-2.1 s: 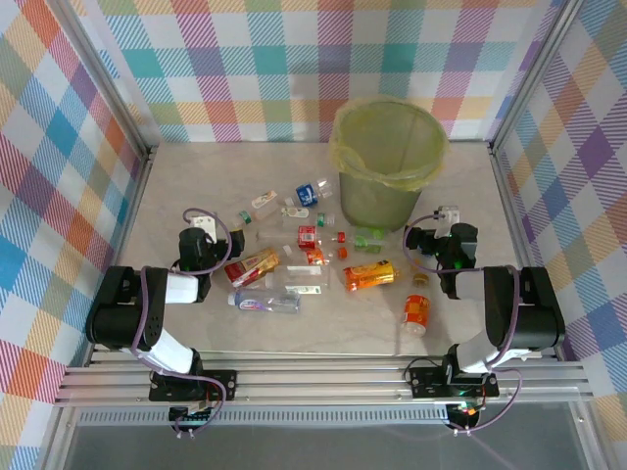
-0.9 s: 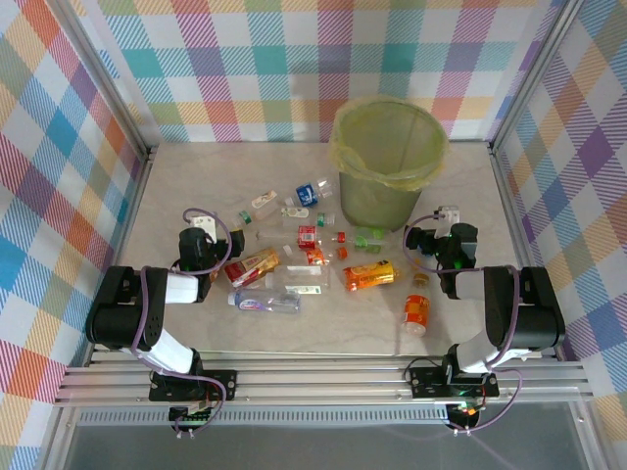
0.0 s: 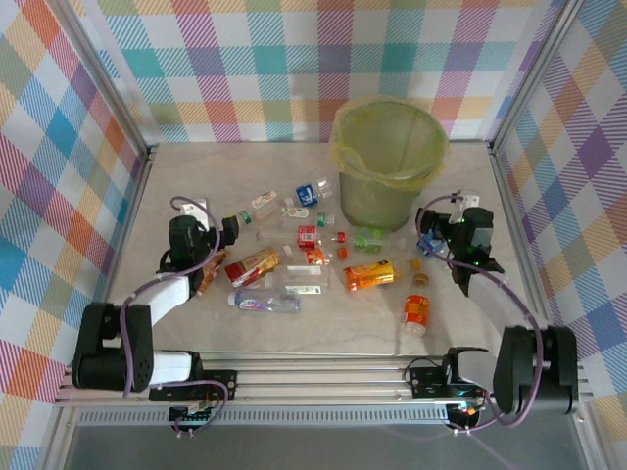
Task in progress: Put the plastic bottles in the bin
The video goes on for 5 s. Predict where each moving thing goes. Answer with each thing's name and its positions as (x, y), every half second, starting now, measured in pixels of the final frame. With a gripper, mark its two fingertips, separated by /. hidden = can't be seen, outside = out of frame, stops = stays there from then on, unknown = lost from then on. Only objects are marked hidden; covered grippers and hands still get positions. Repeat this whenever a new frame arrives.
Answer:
orange-label bottle with gold cap: (416, 306) (416, 306) (416, 306) (416, 306) (417, 295) (417, 283) (412, 233) (398, 124) (392, 123) (385, 144) (379, 163)
robot's left gripper: (195, 220)/(228, 217) (182, 222)/(215, 212) (187, 225)/(218, 213) (185, 224)/(216, 211) (184, 223)/(215, 210) (184, 227)/(215, 214) (182, 227)/(212, 213) (183, 223)/(213, 208) (185, 227)/(215, 212) stops
robot's right gripper: (426, 209)/(460, 212) (435, 242)/(468, 261) (405, 297)/(440, 314) (398, 305)/(431, 321) (398, 309)/(423, 321) (403, 309)/(421, 318) (403, 244)/(423, 252) (386, 131)/(408, 134) (380, 135)/(398, 138) (374, 157)/(392, 156) (371, 176)/(388, 173)

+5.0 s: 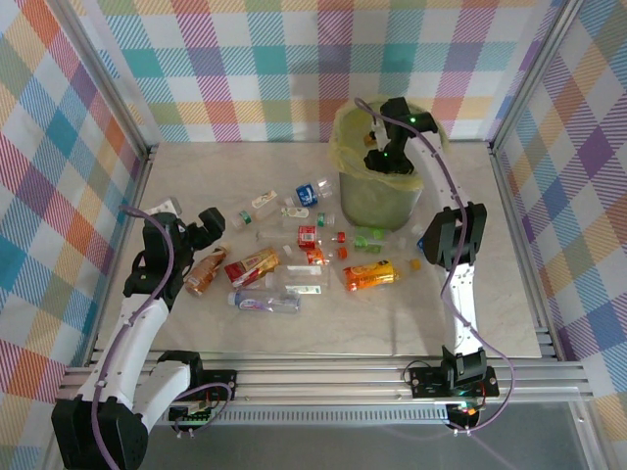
brown coffee bottle: (206, 271) (206, 271) (206, 271) (206, 271) (206, 271) (206, 271) (203, 271) (193, 272) (189, 272) (189, 252) (195, 207)
robot's left gripper: (183, 230)/(213, 214) (180, 239)/(210, 221) (183, 241)/(215, 224) (185, 251)/(219, 238) (180, 271)/(214, 259) (183, 274)/(216, 262) (179, 278)/(209, 263) (181, 283)/(202, 267) (186, 282)/(199, 270) (179, 267)/(192, 254) (188, 214)/(202, 202)
robot's right gripper: (371, 176)/(388, 173) (367, 180)/(392, 175) (368, 160)/(400, 154) (394, 128)/(435, 128) (407, 143)/(449, 147) (411, 136)/(454, 141) (411, 135)/(453, 140) (409, 139)/(451, 145) (407, 149)/(448, 155) (413, 177)/(454, 185) (434, 201)/(473, 217)

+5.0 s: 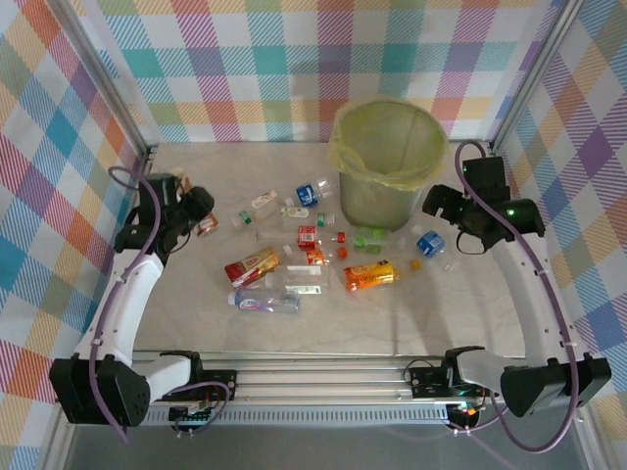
brown coffee bottle: (195, 204) (262, 132) (329, 108) (351, 117) (355, 123) (364, 121) (377, 117) (389, 115) (384, 146) (377, 156) hidden
robot's left gripper: (191, 210)/(205, 198) (272, 123)/(288, 116) (340, 108)/(356, 109) (352, 117)/(366, 124) (356, 121)/(369, 128) (359, 125)/(372, 132) (344, 122)/(372, 134) (274, 135)/(312, 145) (219, 179)/(260, 175) (206, 189)/(247, 180) (204, 194)/(244, 185)
robot's right gripper: (435, 202)/(473, 219) (439, 218)/(473, 239) (415, 182)/(442, 199) (399, 104)/(416, 114) (365, 89)/(378, 96) (357, 94)/(365, 99) (364, 84)/(371, 88) (388, 85)/(399, 87) (373, 141)/(385, 141) (366, 154)/(385, 153) (372, 122)/(408, 121)

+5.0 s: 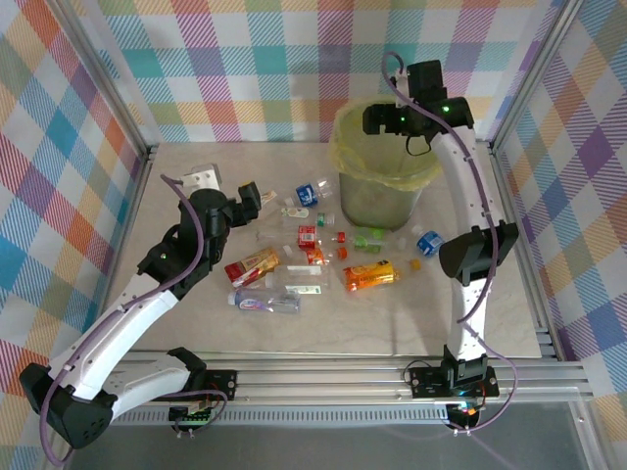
clear bottle with blue label: (435, 248) (435, 248) (435, 248) (437, 249) (442, 250) (442, 251) (447, 248) (451, 176) (418, 119) (392, 117) (391, 140)
robot's right gripper: (370, 123)/(405, 122) (431, 168)/(472, 176) (433, 243)/(470, 254) (430, 248)/(465, 256) (429, 243)/(462, 251) (429, 250)/(454, 258) (439, 249)/(457, 256) (456, 185)/(476, 193) (406, 115)/(427, 117) (384, 136)/(402, 135) (378, 165)/(399, 162)

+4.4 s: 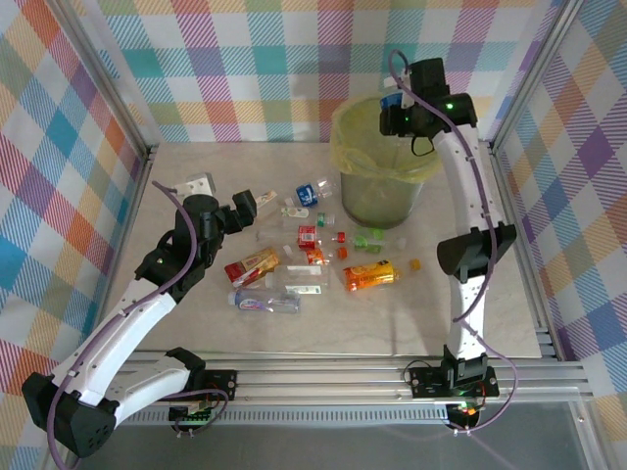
clear bottle with blue label: (392, 111) (391, 134) (390, 156) hidden hidden hidden hidden hidden hidden hidden hidden
robot's right gripper: (388, 124)/(407, 123) (380, 151)/(399, 149) (376, 179)/(402, 174) (373, 195)/(399, 190) (371, 194)/(397, 190) (369, 198)/(394, 195) (374, 148)/(410, 144) (412, 147)/(455, 154) (426, 243)/(461, 263) (387, 266)/(416, 288) (377, 261)/(403, 284)

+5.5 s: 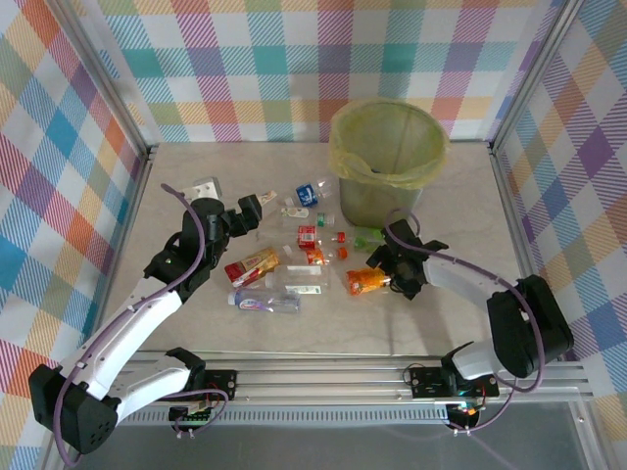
orange juice bottle with yellow cap: (380, 277) (386, 284) (403, 282) (428, 255) (430, 182) (388, 110) (372, 106) (370, 128) (374, 159) hidden hidden
robot's left gripper: (212, 208)/(248, 198) (211, 208)/(248, 198) (210, 208)/(246, 198) (210, 209)/(246, 197) (210, 210)/(245, 197) (212, 210)/(246, 198) (214, 210)/(248, 198) (214, 211)/(248, 198) (214, 211)/(247, 198) (213, 211)/(247, 198) (205, 220)/(238, 204)
robot's right gripper: (376, 265)/(401, 286) (382, 274)/(400, 288) (395, 276)/(410, 286) (428, 240)/(444, 248) (422, 161)/(444, 164) (378, 94)/(401, 90) (363, 98)/(383, 93) (357, 131)/(378, 126) (352, 135)/(383, 130) (359, 112)/(397, 108) (335, 147)/(372, 134)

